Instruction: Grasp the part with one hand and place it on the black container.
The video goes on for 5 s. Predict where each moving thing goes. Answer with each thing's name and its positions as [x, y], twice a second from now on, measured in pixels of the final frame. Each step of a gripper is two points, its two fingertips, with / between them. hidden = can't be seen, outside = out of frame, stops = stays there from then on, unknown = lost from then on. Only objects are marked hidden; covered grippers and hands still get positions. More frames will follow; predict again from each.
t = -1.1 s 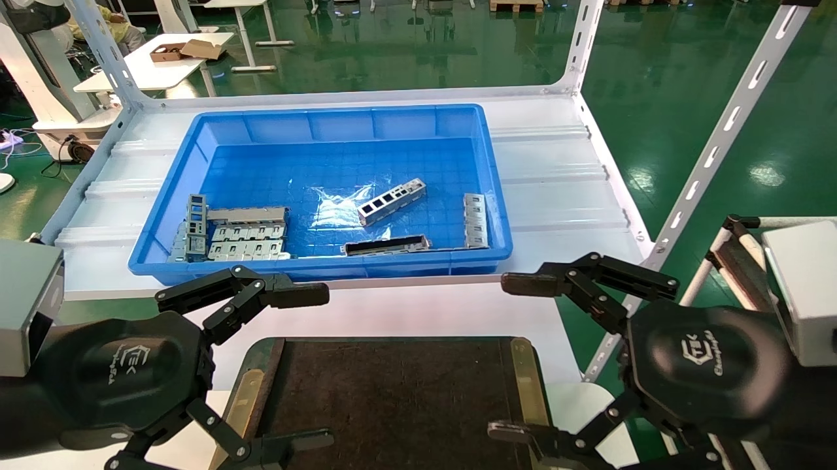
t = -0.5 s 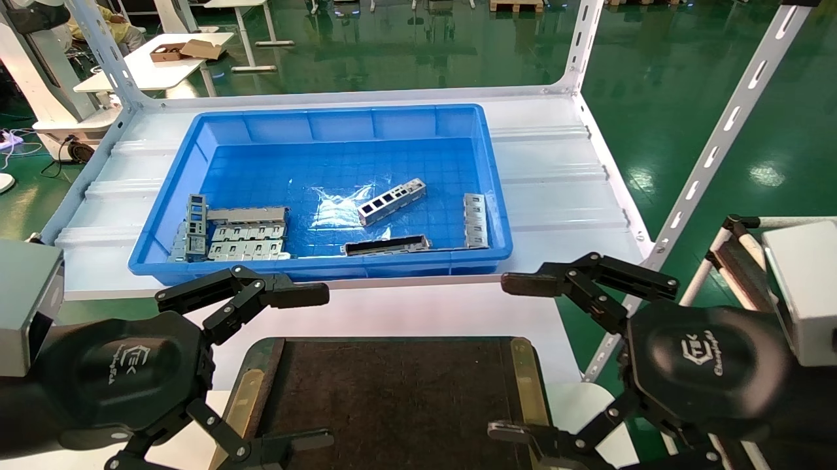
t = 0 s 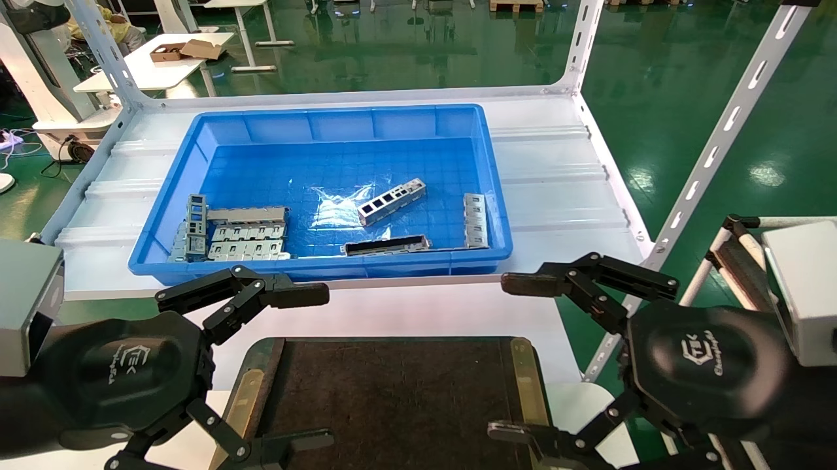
perforated silver metal bracket: [392, 202] [392, 202] [392, 202] [392, 202] [392, 202] [392, 202] [392, 202] [393, 203] [394, 199] [402, 181] [416, 155]
robot's left gripper: [279, 421]/[286, 300] [296, 390]/[296, 282] [348, 287]/[329, 213] [389, 203]/[360, 155] [397, 193]/[365, 157] [394, 199]/[361, 168] [392, 214]/[361, 187] [386, 220]/[365, 201] [383, 207]/[374, 199] [384, 170]/[377, 164] [398, 154]/[391, 148]
robot's right gripper: [508, 411]/[514, 297] [508, 411]/[514, 297] [508, 411]/[514, 297] [508, 411]/[514, 297] [508, 411]/[514, 297] [508, 411]/[514, 297] [504, 405]/[510, 301] [494, 384]/[499, 314] [488, 359]/[490, 334] [488, 349]/[488, 343] [488, 349]/[488, 343]

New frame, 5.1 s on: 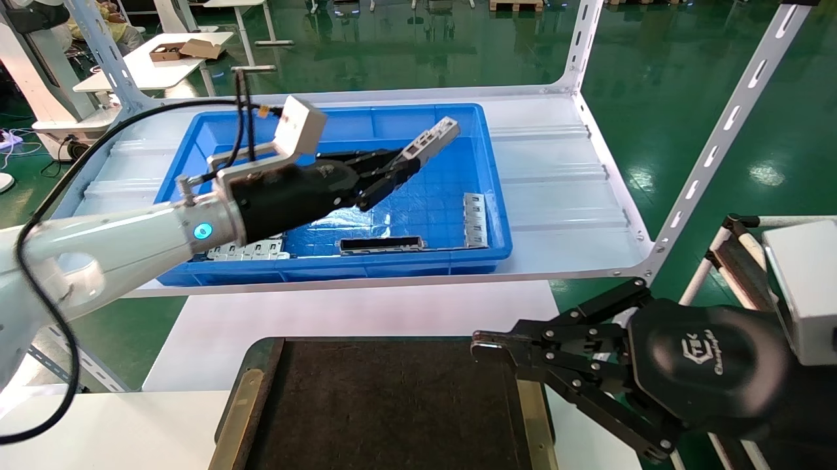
perforated silver metal bracket: [418, 150] [438, 234] [434, 323] [410, 393] [383, 378] [394, 390] [394, 395] [396, 399] stops
robot's left gripper: [398, 158]/[391, 152] [401, 216]/[395, 208] [405, 352]/[400, 340] [383, 399]/[376, 391] [375, 395]/[367, 393] [385, 406]/[376, 405] [388, 410]/[379, 410] [391, 409]/[380, 409] [395, 389]/[373, 386] [383, 374]/[349, 361] [341, 386]/[308, 355]
robot's right gripper: [488, 349]/[488, 343] [488, 349]/[488, 343] [488, 349]/[488, 343] [488, 349]/[488, 343] [488, 349]/[488, 343] [488, 349]/[488, 343] [488, 349]/[488, 343] [488, 351]/[489, 341] [489, 368]/[493, 326] [498, 395]/[504, 307] [507, 409]/[513, 298]

